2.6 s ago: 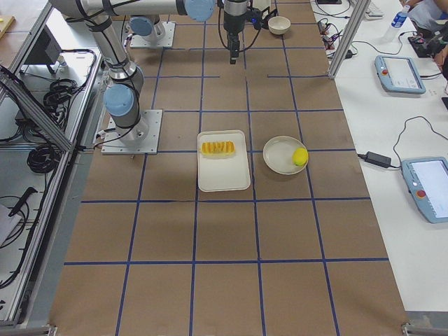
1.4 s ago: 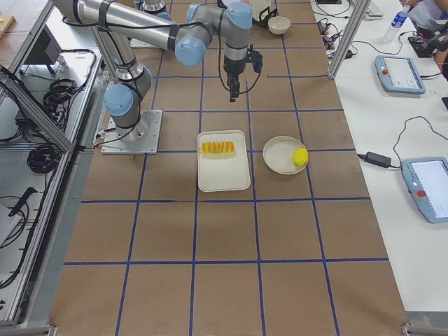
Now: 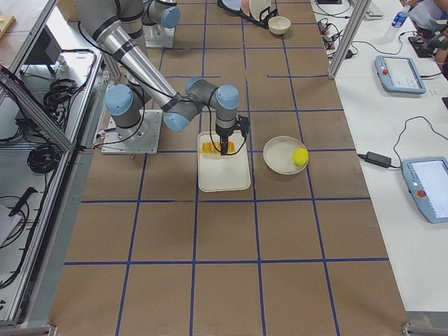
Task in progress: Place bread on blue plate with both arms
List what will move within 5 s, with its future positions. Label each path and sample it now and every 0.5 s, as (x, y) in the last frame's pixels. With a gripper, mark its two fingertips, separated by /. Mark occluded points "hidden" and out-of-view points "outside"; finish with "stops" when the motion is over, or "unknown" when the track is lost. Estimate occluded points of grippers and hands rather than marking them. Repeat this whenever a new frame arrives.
yellow ridged bread: (218, 148) (218, 148) (218, 148) (219, 148) (219, 146) (218, 131) (218, 113) (221, 92) (223, 72) (224, 61) (226, 53)
robot's right gripper: (223, 138)/(224, 154) (220, 140)/(219, 156) (218, 141)/(217, 156) (219, 147)/(219, 152) (223, 147)/(222, 149) (220, 135)/(220, 137) (214, 111)/(213, 113) (215, 92)/(215, 94) (224, 69)/(224, 71) (227, 56)/(228, 57) (230, 47)/(231, 49)

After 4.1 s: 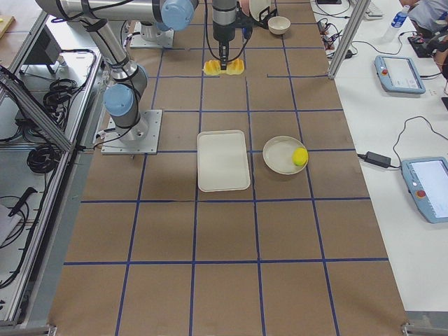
yellow ridged bread: (223, 67) (225, 60) (226, 52) (227, 47) (227, 50) (227, 53) (230, 56) (237, 60) (243, 63) (244, 68) (243, 70)
blue plate: hidden hidden hidden (237, 42) (239, 54) (241, 66) (242, 72) stops
robot's left gripper: outside outside (243, 5)/(243, 6) (245, 35)/(245, 35) (247, 52)/(247, 53) (249, 54)/(249, 55) (252, 28)/(250, 34) outside/(238, 7) outside stops
robot's right gripper: (225, 65)/(225, 67) (229, 53)/(229, 55) (230, 47)/(230, 48) (227, 47)/(227, 49) (225, 48)/(225, 50) (226, 53)/(226, 54) (229, 56)/(229, 57) (237, 57)/(237, 58) (244, 63)/(244, 64) (243, 67)/(243, 68) (242, 68)/(243, 70)

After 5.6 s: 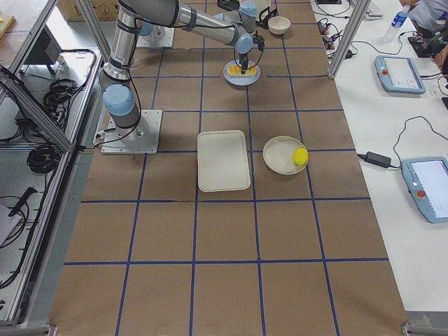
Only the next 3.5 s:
robot's right gripper: (241, 63)/(243, 72) (244, 57)/(246, 67) (249, 45)/(250, 57) (249, 38)/(250, 50) (249, 39)/(249, 51) (243, 33)/(242, 46) (234, 48)/(233, 61) (235, 45)/(233, 59)

